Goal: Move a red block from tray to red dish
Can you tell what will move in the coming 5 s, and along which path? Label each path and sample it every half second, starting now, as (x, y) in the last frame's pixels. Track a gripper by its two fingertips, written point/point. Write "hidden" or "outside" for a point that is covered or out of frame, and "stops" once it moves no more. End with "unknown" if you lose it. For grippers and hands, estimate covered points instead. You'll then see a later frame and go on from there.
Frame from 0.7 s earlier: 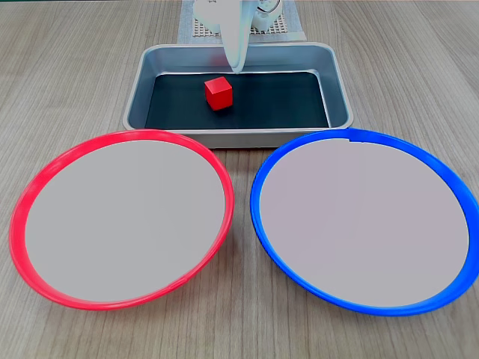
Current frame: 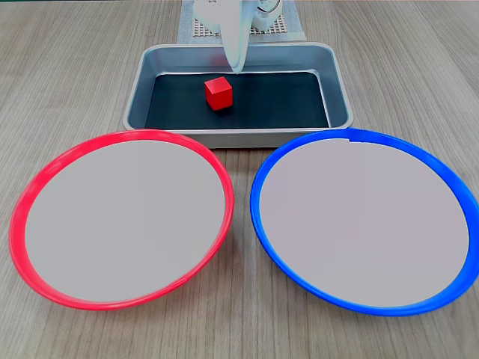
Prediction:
red block: (219, 93) (219, 93) (219, 93) (219, 93) (217, 90) (214, 85) (212, 82) hidden (112, 158) (139, 246) (139, 246)
white robot gripper: (236, 68)/(238, 72) (236, 68)/(238, 72) (236, 68)/(238, 72) outside (202, 52)/(206, 51) (213, 79)/(208, 70) (220, 96)/(210, 81) outside (93, 158)/(111, 134) (88, 206)/(114, 163) outside

